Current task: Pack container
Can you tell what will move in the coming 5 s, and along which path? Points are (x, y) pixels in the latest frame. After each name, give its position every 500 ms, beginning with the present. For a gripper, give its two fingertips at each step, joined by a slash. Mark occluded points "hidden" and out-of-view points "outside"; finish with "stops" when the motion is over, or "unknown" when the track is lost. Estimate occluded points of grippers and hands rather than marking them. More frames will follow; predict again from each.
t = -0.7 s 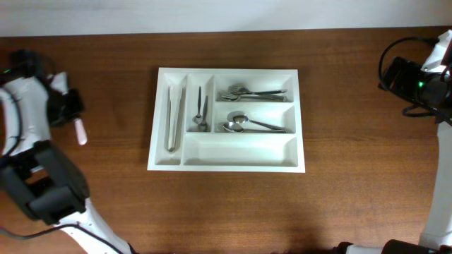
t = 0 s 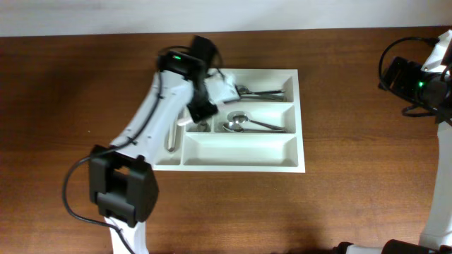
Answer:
pale pink plastic knife: (206, 114) (220, 140) (232, 161) stops
robot's left gripper: (211, 115)/(212, 118) (235, 147)/(236, 150) (225, 114)/(235, 144) (95, 72)/(140, 79) (17, 105)/(62, 89) stops
robot's right gripper: (385, 73)/(424, 88) (385, 73)/(424, 88) (385, 73)/(424, 88) (385, 73)/(424, 89) (385, 73)/(424, 88) (373, 72)/(412, 85) (384, 70)/(435, 77) (336, 155)/(375, 158) (324, 163)/(360, 165) stops

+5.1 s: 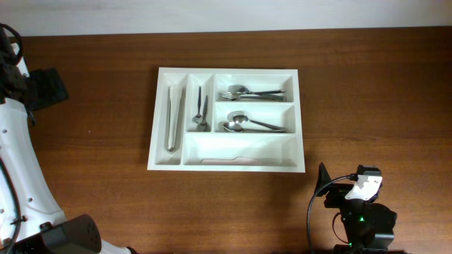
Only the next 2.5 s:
robot's left gripper: (15, 106)/(59, 90) (36, 108)/(86, 95) (99, 123)/(145, 121) (111, 162)/(152, 159) (115, 168)/(154, 165) (115, 168)/(154, 165)

